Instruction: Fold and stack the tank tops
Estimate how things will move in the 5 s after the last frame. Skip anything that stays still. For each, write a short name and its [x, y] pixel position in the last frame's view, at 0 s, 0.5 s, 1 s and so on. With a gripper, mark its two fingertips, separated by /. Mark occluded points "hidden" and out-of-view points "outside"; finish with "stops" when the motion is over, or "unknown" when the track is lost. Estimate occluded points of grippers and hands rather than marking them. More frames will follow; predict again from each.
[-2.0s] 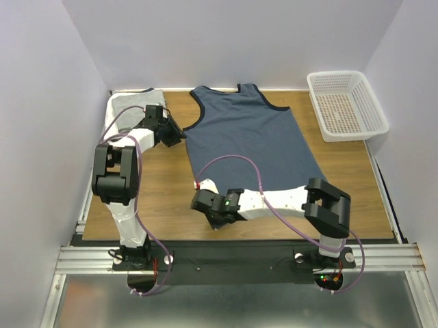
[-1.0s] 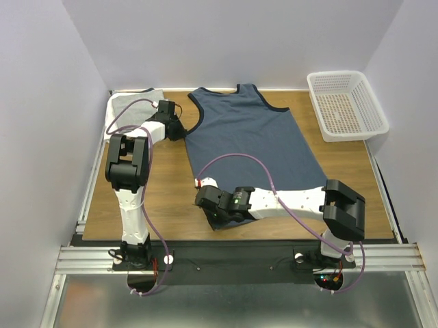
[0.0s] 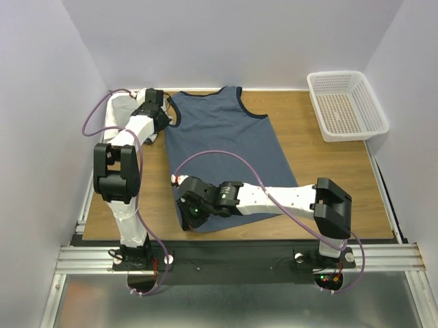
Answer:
blue tank top with dark trim: [224, 163] [233, 161] [236, 161] [238, 161] [240, 161] [241, 161] [241, 161] [241, 161] [240, 160] [237, 156] [237, 154]
robot's left gripper: [164, 125]/[164, 125] [185, 120]/[185, 120] [198, 124]/[198, 124] [203, 124]/[203, 124] [207, 127]/[207, 127] [209, 126]/[216, 122] [175, 114]/[181, 110] [189, 132]/[194, 129] [191, 126]/[191, 126] [190, 120]/[193, 119] [184, 90]/[194, 85]
robot's right gripper: [184, 229]/[184, 229] [212, 218]/[212, 218] [225, 221]/[225, 221] [234, 223]/[234, 223] [238, 224]/[238, 224] [239, 222]/[249, 222] [218, 210]/[222, 209] [211, 223]/[217, 219] [217, 231]/[219, 229] [210, 225]/[213, 224] [250, 150]/[258, 150]

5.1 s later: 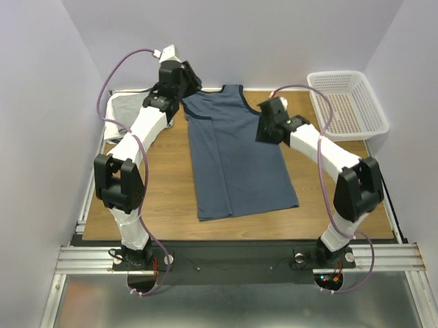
blue tank top with dark trim: [237, 154] [237, 154] [237, 155] [236, 165] [233, 177] stops
robot's left gripper: [191, 86]/[201, 82] [253, 168]/[260, 169] [251, 187]/[259, 190] [252, 207]/[256, 209] [235, 227]/[242, 231] [261, 220]/[272, 226] [268, 227]/[278, 233] [269, 239]/[279, 246] [278, 242]/[288, 251] [280, 243]/[289, 252] [282, 244]/[282, 244]
robot's right gripper: [259, 138]/[267, 139] [281, 122]/[289, 124] [280, 127]/[287, 130] [283, 125]/[290, 128] [277, 143]/[285, 146] [276, 145]/[285, 148] [277, 146]/[280, 147] [280, 145]/[281, 146] stops

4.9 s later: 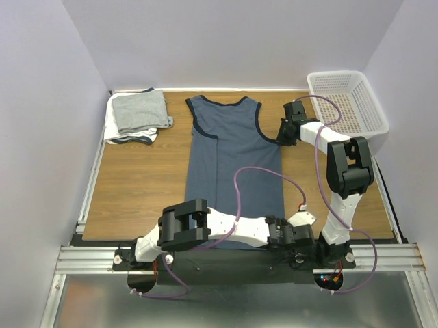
blue tank top with dark trim: [233, 177] [233, 174] [228, 172] [223, 171] stops
robot's left gripper: [282, 244]/[282, 244] [279, 238]/[279, 238] [258, 233]/[258, 233] [244, 234]/[244, 234] [234, 238]/[234, 238] [230, 239]/[230, 239] [225, 242]/[230, 242] [218, 229]/[223, 228] [226, 220]/[228, 221] [226, 231]/[226, 231] [233, 234]/[233, 234]
robot's right gripper: [280, 143]/[280, 143] [279, 136]/[279, 136] [270, 127]/[270, 127] [246, 126]/[247, 126] [234, 130]/[234, 130] [229, 133]/[229, 133] [222, 127]/[226, 129] [223, 128]/[228, 131] [226, 130]/[232, 132] [225, 137]/[228, 137] [223, 133]/[223, 133]

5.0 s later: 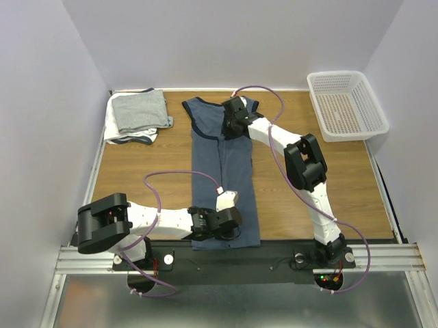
blue tank top with dark trim: [223, 174] [223, 174] [223, 174] [223, 174] [223, 174] [223, 174] [223, 172] [222, 169] [221, 156] [221, 147] [221, 143]
robot's left gripper: [233, 234]/[233, 234] [225, 218]/[235, 219] [190, 224]/[202, 218] [190, 244]/[199, 238] [188, 252]/[197, 246] [190, 249]/[198, 244] [194, 246]/[197, 244] [196, 232]/[196, 232] [190, 195]/[190, 195] [197, 162]/[197, 162] [198, 144]/[198, 144]
robot's right gripper: [223, 133]/[223, 133] [228, 133]/[239, 134] [250, 185]/[261, 186] [255, 219]/[265, 220] [254, 236]/[265, 236] [255, 245]/[266, 245] [254, 244]/[259, 244] [249, 230]/[250, 230] [241, 200]/[241, 200] [245, 168]/[245, 168] [247, 151]/[248, 151]

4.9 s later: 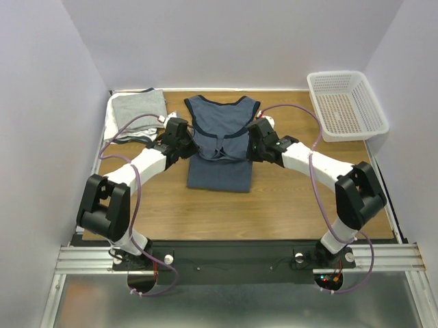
blue tank top with dark trim: [221, 144] [220, 139] [220, 139] [220, 139] [220, 139] [220, 139] [226, 146] [225, 172] [224, 180] stops
robot's left gripper: [198, 148]/[198, 148] [198, 137]/[198, 137] [190, 133]/[199, 126] [203, 149]/[206, 147] [211, 130]/[213, 128] [206, 133]/[211, 128] [195, 138]/[203, 133] [199, 182]/[208, 178] [203, 183]/[212, 178] [215, 187]/[223, 185] [201, 176]/[209, 173]
robot's right gripper: [248, 156]/[248, 156] [245, 142]/[246, 142] [240, 132]/[254, 135] [234, 144]/[242, 145] [238, 158]/[245, 159] [237, 158]/[247, 158] [238, 168]/[249, 168] [226, 207]/[238, 203] [235, 175]/[253, 176] [257, 150]/[271, 152] [266, 168]/[280, 170]

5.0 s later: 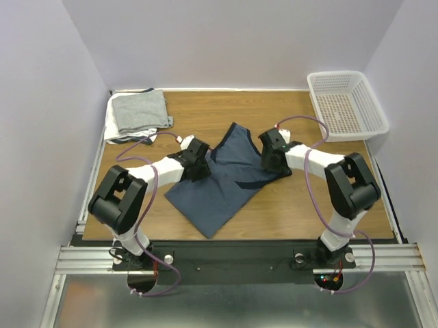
robot's left gripper: [201, 176]/[209, 173] [210, 150]/[218, 149] [215, 136]/[223, 135] [230, 133]/[237, 132] [244, 137]/[251, 136] [251, 135]/[258, 134] [257, 141]/[263, 140] [259, 142]/[264, 142] [255, 144]/[260, 143] [245, 125]/[250, 124] [247, 130]/[251, 129]
robot's right gripper: [266, 168]/[280, 170] [262, 177]/[279, 183] [260, 120]/[272, 130] [252, 125]/[261, 136] [256, 128]/[263, 136] [258, 130]/[263, 136] [259, 131]/[262, 134] [261, 129]/[266, 134] [259, 124]/[264, 129] [256, 126]/[261, 132] [256, 128]/[260, 133]

